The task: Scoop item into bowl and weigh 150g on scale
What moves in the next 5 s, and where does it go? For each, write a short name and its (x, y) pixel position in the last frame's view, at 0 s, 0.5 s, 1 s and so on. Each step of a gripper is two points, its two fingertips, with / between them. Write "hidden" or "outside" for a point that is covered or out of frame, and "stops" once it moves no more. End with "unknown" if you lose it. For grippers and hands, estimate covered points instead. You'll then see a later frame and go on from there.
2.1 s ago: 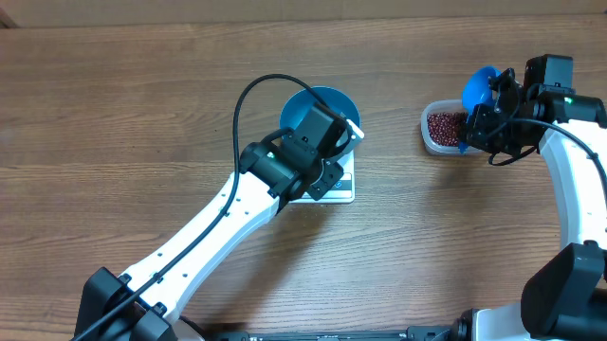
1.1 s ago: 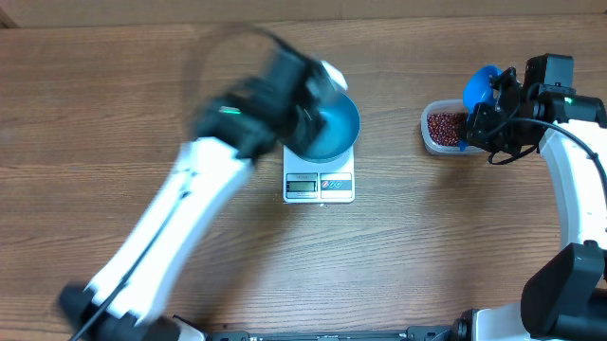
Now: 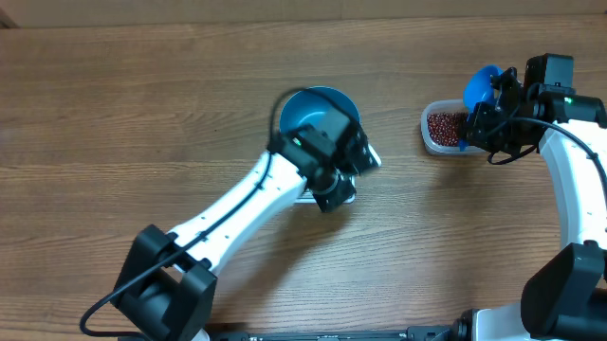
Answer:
robot's left gripper: (336, 186)/(336, 186) (331, 184)/(331, 184) (326, 185)/(326, 185) (328, 186)/(328, 186) (327, 184)/(327, 184) (323, 183)/(323, 183) (324, 185)/(324, 185) (324, 185)/(324, 185) (325, 183)/(325, 183) (324, 187)/(324, 187) (315, 185)/(315, 185)

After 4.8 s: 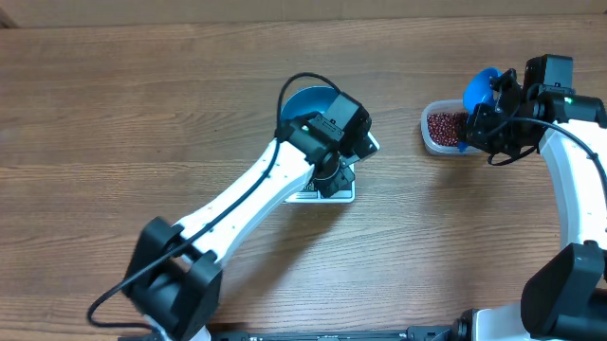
blue measuring scoop: (477, 100) (479, 98) (480, 96) (482, 95) (483, 92) (488, 89) (505, 80) (503, 101) (487, 114) (487, 121) (480, 125)
robot's left gripper: (330, 173)/(330, 173) (308, 188)/(308, 188) (293, 117)/(293, 117) (181, 60)/(183, 60) (175, 105)/(216, 97) (186, 131)/(223, 121) stops
robot's right gripper: (460, 136)/(460, 136) (460, 133)/(461, 133) (461, 132)/(461, 133) (463, 132)/(463, 132) (465, 129)/(465, 129) (471, 127)/(471, 127) (499, 116)/(499, 116) (496, 142)/(496, 142) (486, 152)/(486, 152) (496, 159)/(496, 159) (492, 164)/(492, 164)

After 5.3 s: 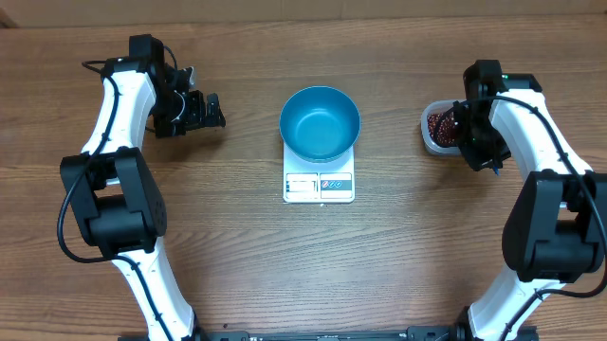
robot's right gripper: (489, 166)/(489, 166) (480, 166)/(480, 166) (466, 164)/(477, 160) (482, 145)/(484, 144) (476, 156)/(490, 153) (484, 160)/(499, 159) (487, 164)/(487, 164) (494, 144)/(494, 144) (483, 158)/(495, 155) (479, 128)/(531, 122) (495, 153)/(538, 172)

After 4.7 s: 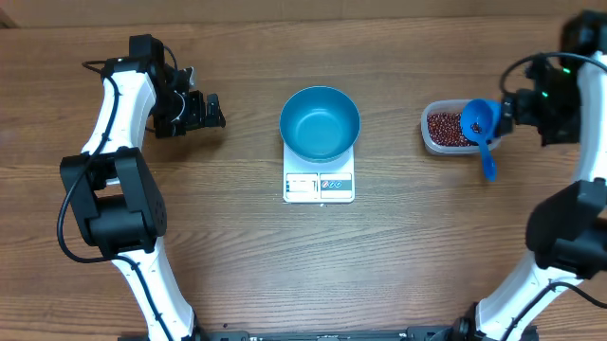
blue measuring scoop: (482, 127) (484, 126) (484, 126) (484, 126) (487, 123) (508, 109) (490, 118) (478, 120) (469, 123) (463, 125) (463, 127)
robot's right gripper: (499, 138)/(539, 146) (524, 137)/(571, 157) (478, 168)/(496, 174) (484, 169)/(493, 171) (489, 167)/(489, 167) (509, 153)/(509, 153) (502, 160)/(502, 160) (500, 159)/(500, 159) (490, 164)/(490, 164) (477, 169)/(477, 169) (463, 164)/(483, 154)

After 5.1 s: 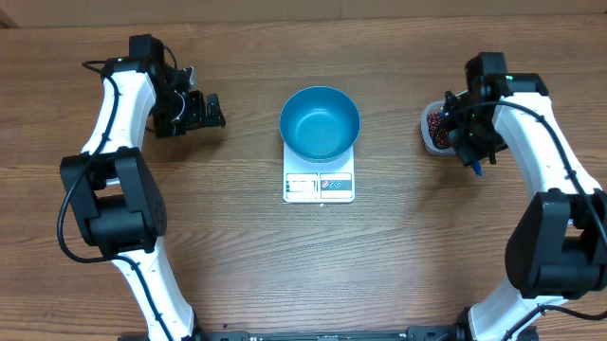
blue measuring scoop: (463, 128) (462, 127) (462, 127) (463, 125) (465, 126) (458, 127) (454, 126) (457, 124) (468, 120) (471, 115) (419, 87)
portion of red beans: (449, 129) (449, 129) (449, 129) (449, 129) (449, 129) (445, 126) (443, 124) (447, 121) (457, 116) (460, 111) (409, 86)
robot's right gripper: (463, 160)/(484, 151) (462, 157)/(473, 154) (460, 158)/(472, 154) (467, 171)/(483, 170) (469, 173)/(471, 173) (459, 175)/(460, 175) (441, 175)/(441, 175) (444, 164)/(444, 164) (464, 155)/(464, 155) (472, 155)/(472, 155) (422, 128)/(422, 128)

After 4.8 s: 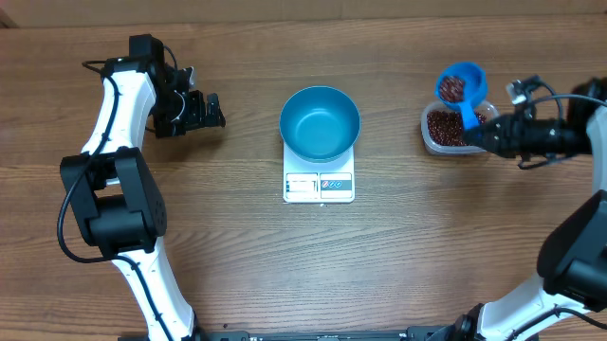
blue measuring scoop: (463, 91) (354, 81) (325, 100) (318, 102) (332, 116) (332, 120) (336, 125) (339, 130) stops
portion of red beans: (451, 89) (345, 81) (317, 99) (310, 104) (318, 135) (318, 141) stops
robot's right gripper: (460, 136)/(460, 136) (370, 131)/(370, 131) (343, 143)/(343, 143) (344, 147)/(344, 147) (362, 140)/(362, 140) (353, 137)/(353, 137) (346, 144)/(357, 131) (346, 147)/(365, 136) (347, 159)/(363, 155) (350, 160)/(356, 159) (353, 158)/(353, 158)

